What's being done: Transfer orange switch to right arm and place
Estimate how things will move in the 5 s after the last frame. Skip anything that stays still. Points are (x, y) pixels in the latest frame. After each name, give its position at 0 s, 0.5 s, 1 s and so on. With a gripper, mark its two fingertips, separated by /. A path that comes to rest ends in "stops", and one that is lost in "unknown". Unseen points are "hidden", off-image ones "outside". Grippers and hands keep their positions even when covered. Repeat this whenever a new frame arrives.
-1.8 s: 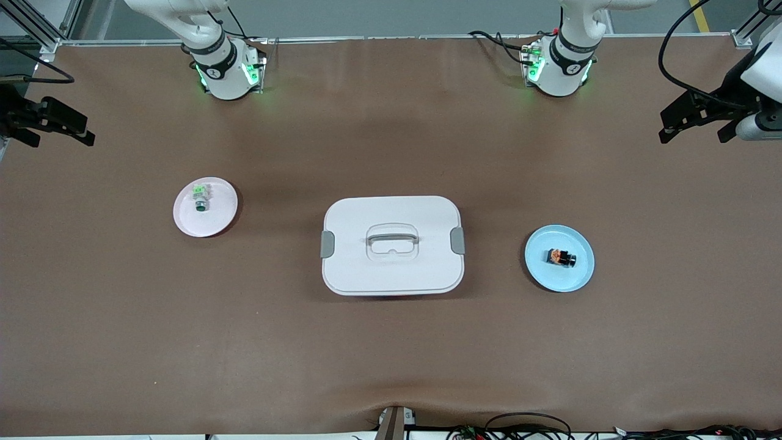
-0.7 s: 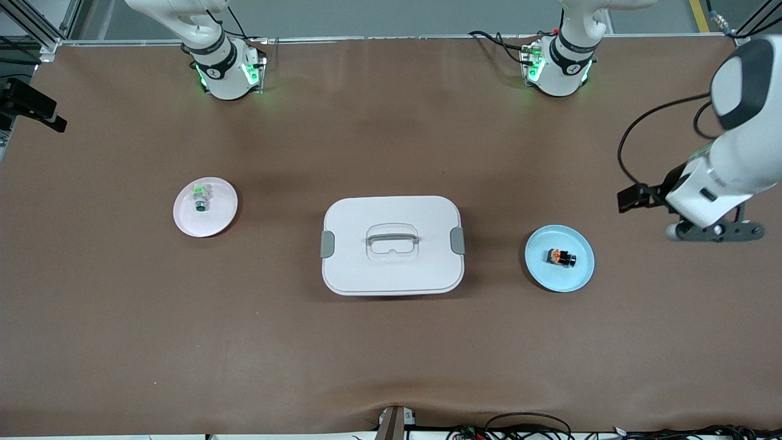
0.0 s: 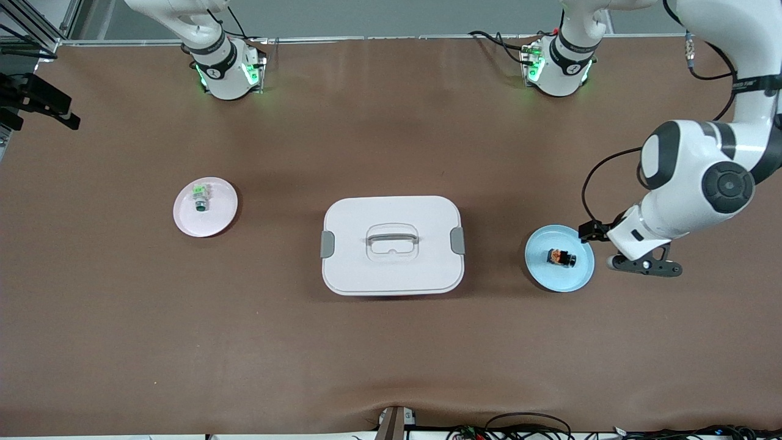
orange and black switch: (562, 258) (562, 258) (562, 258) (562, 258) (562, 258) (566, 257) (562, 254) (523, 243) (465, 223) (412, 208) (383, 202)
robot's left gripper: (584, 240)/(623, 245) (566, 244)/(601, 250) (553, 251)/(586, 257) (546, 252)/(578, 259) (546, 254)/(571, 262) (552, 259)/(576, 268) (557, 254)/(585, 261) (515, 245)/(544, 246) (456, 225)/(482, 218) (399, 209)/(422, 194) (367, 199)/(387, 180)
robot's right gripper: (23, 125)/(76, 125) (34, 136)/(88, 134) (32, 135)/(86, 134) (30, 138)/(84, 138) (27, 142)/(81, 141) (34, 142)/(86, 140) (39, 142)/(90, 140) (38, 142)/(88, 140) (35, 143)/(86, 141) (45, 146)/(92, 144) (115, 166)/(148, 165)

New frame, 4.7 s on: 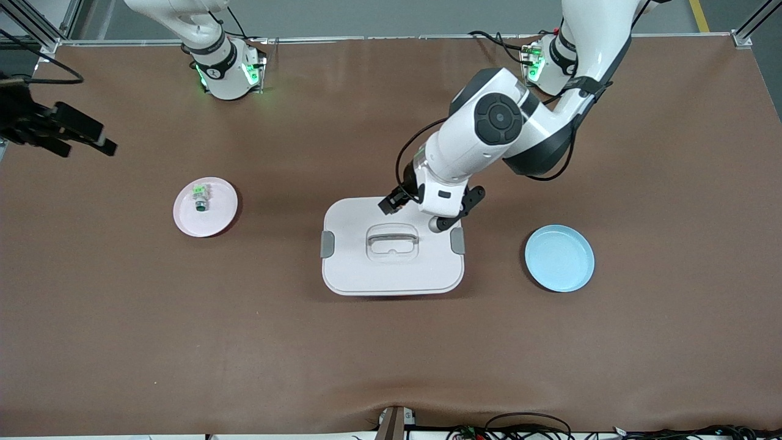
orange and black switch: (392, 204) (376, 200) (359, 195) (347, 192) (347, 196) (345, 201) stops
robot's left gripper: (386, 207)/(407, 190) (354, 192)/(374, 172) (342, 192)/(359, 171) (340, 196)/(357, 174) (339, 201)/(355, 180) (336, 208)/(352, 187) (333, 205)/(349, 184) (333, 205)/(349, 184) (334, 207)/(350, 185) (336, 213)/(358, 186) (383, 246)/(405, 217)
robot's right gripper: (72, 153)/(114, 151) (137, 168)/(163, 168) (205, 165)/(223, 164) (261, 164)/(279, 160) (295, 174)/(316, 170) (314, 182)/(337, 178) (328, 193)/(352, 190) (336, 200)/(355, 198) (343, 204)/(353, 203) stops

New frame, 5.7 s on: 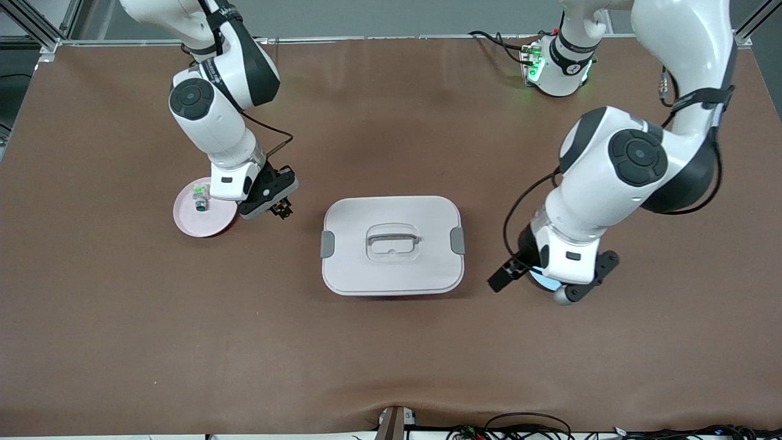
orange and black switch: (281, 209) (248, 213) (212, 217) (186, 220) (191, 220) (196, 220) (202, 219) stops
robot's left gripper: (494, 286)/(523, 262) (564, 271)/(601, 252) (623, 249)/(668, 235) (647, 219)/(698, 210) (651, 177)/(706, 174) (662, 163)/(715, 163) (659, 164)/(712, 164) stops
robot's right gripper: (276, 212)/(287, 204) (237, 224)/(246, 214) (210, 225)/(216, 214) (190, 224)/(195, 213) (195, 223)/(199, 213) (203, 225)/(206, 215) (206, 224)/(209, 214) (209, 232)/(218, 207) (196, 235)/(205, 204) (137, 225)/(151, 188) (107, 204)/(142, 180)

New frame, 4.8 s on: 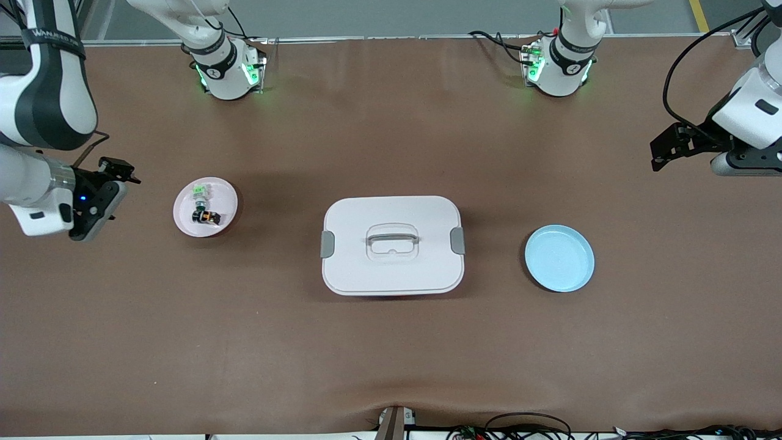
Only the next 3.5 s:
robot's right gripper: (111, 214)/(136, 181) (108, 199)/(150, 187) (47, 183)/(95, 185) (17, 169)/(68, 174) (29, 166)/(76, 176) (28, 163)/(76, 171) (22, 156)/(68, 163) (30, 149)/(75, 155)

